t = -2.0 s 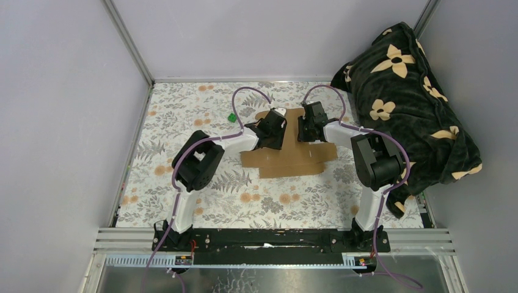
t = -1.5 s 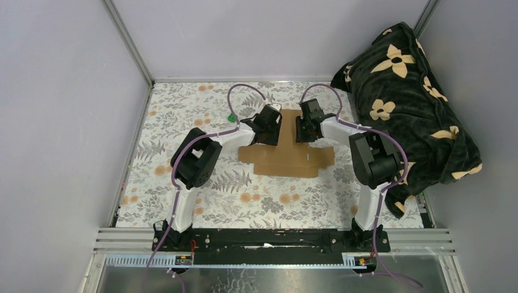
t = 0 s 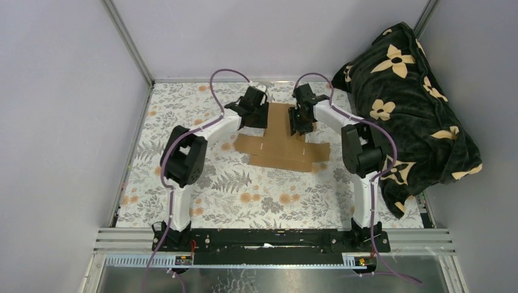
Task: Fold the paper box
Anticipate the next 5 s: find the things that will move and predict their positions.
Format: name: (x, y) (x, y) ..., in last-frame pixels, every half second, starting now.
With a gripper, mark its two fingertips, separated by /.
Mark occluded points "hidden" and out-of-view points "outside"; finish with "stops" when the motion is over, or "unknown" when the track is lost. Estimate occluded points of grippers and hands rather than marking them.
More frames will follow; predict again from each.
robot's left gripper: (256, 123)/(264, 123) (247, 127)/(250, 127) (240, 156)/(240, 156) (241, 157)/(241, 157) (242, 156)/(242, 156) (245, 157)/(245, 157) stops
robot's right gripper: (292, 134)/(300, 134) (300, 131)/(310, 131) (315, 172)/(320, 173) (315, 173)/(320, 174) (315, 170)/(320, 171) stops

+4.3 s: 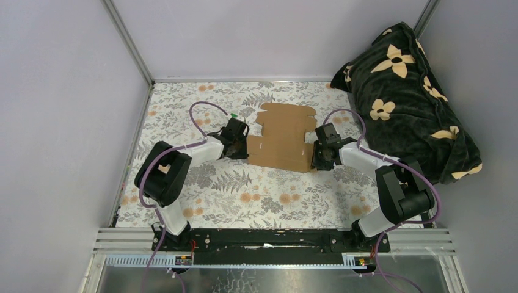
robot's left gripper: (245, 156)/(246, 156) (247, 157)/(248, 157) (250, 155)/(251, 155) (255, 156)/(256, 156) (259, 157)/(261, 157) (262, 159)/(264, 159) (262, 160)/(263, 160) (262, 160)/(264, 160) (262, 161)/(264, 161) (262, 167)/(265, 167) (260, 170)/(264, 170)
robot's right gripper: (312, 167)/(317, 168) (312, 167)/(317, 168) (313, 167)/(318, 168) (311, 167)/(316, 168) (310, 167)/(315, 168) (308, 164)/(312, 165) (300, 164)/(305, 165) (295, 164)/(300, 164) stops

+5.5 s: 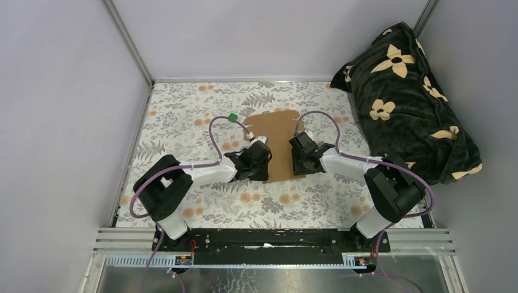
brown cardboard box blank: (278, 146) (276, 151) (275, 156) stops
robot's left gripper: (264, 177)/(268, 177) (266, 181)/(271, 181) (264, 182)/(269, 182) (250, 178)/(258, 179) (231, 161)/(241, 159) (231, 156)/(242, 154) (225, 166)/(236, 163) (215, 170)/(224, 166) (215, 170)/(217, 170) (222, 168)/(223, 167) (228, 165)/(228, 165)
robot's right gripper: (296, 173)/(303, 172) (297, 176)/(304, 176) (295, 184)/(302, 183) (279, 178)/(290, 175) (300, 163)/(313, 164) (307, 159)/(320, 161) (315, 170)/(329, 174) (321, 166)/(332, 169) (330, 166)/(339, 169) (326, 169)/(334, 172) (319, 166)/(327, 169)

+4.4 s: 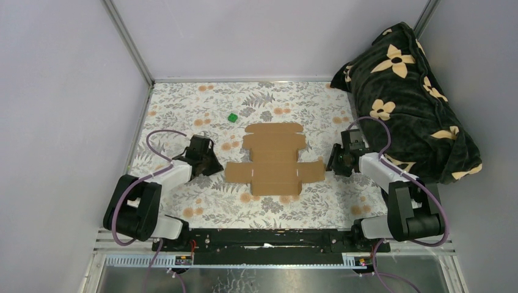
robot's left gripper: (221, 168)/(222, 168) (226, 165)/(227, 165) (236, 167)/(236, 167) (249, 161)/(249, 161) (243, 161)/(248, 159) (233, 142)/(239, 140) (240, 142)/(245, 140) (238, 148)/(245, 146) (230, 164)/(247, 157) (231, 168)/(246, 161) (236, 153)/(253, 147)
robot's right gripper: (327, 169)/(336, 172) (320, 167)/(328, 170) (315, 166)/(323, 169) (312, 168)/(320, 170) (318, 162)/(330, 165) (322, 158)/(335, 162) (307, 178)/(318, 180) (308, 189)/(319, 191) (307, 185)/(316, 186) (307, 187)/(311, 187) (302, 168)/(302, 168)

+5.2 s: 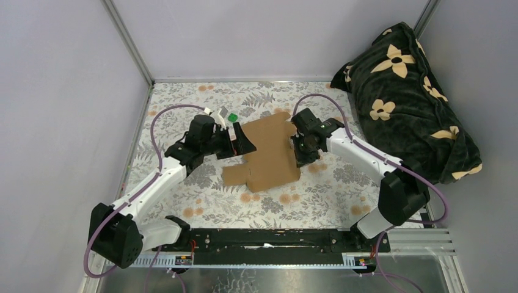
brown cardboard box blank: (267, 153) (259, 155) (251, 156) (249, 156) (254, 150) (255, 149) (255, 149) (256, 149) (257, 147) (260, 150) (266, 155)
robot's left gripper: (240, 152)/(256, 148) (253, 173)/(270, 178) (259, 175)/(279, 186) (256, 172)/(274, 183) (263, 178)/(266, 180) (260, 176)/(265, 179) (251, 170)/(262, 178) (246, 170)/(253, 174) (247, 169)/(247, 169) (260, 167)/(260, 167) (285, 167)/(285, 167)
robot's right gripper: (298, 165)/(298, 165) (291, 162)/(291, 162) (288, 158)/(288, 158) (289, 158)/(289, 158) (288, 156)/(288, 156) (287, 154)/(287, 154) (285, 156)/(285, 156) (284, 156)/(284, 156) (282, 154)/(282, 154) (285, 153)/(298, 155) (300, 144)/(318, 148)

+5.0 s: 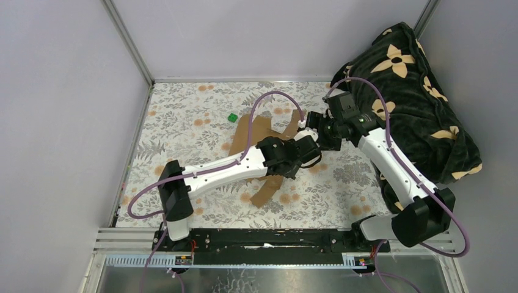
brown cardboard box blank: (265, 155) (265, 166) (260, 173) (263, 170) (266, 169) (271, 173) (271, 178) stops
robot's left gripper: (285, 167)/(285, 167) (286, 169)/(286, 169) (289, 173)/(289, 173) (296, 170)/(296, 170) (298, 168)/(298, 168) (266, 133)/(269, 133) (287, 125)/(290, 125) (295, 123)/(297, 122) (295, 131)/(297, 130) (292, 135)/(293, 134) (291, 132)/(293, 132)
robot's right gripper: (300, 144)/(318, 148) (314, 134)/(334, 140) (307, 146)/(323, 152) (295, 157)/(311, 161) (302, 162)/(302, 162) stops

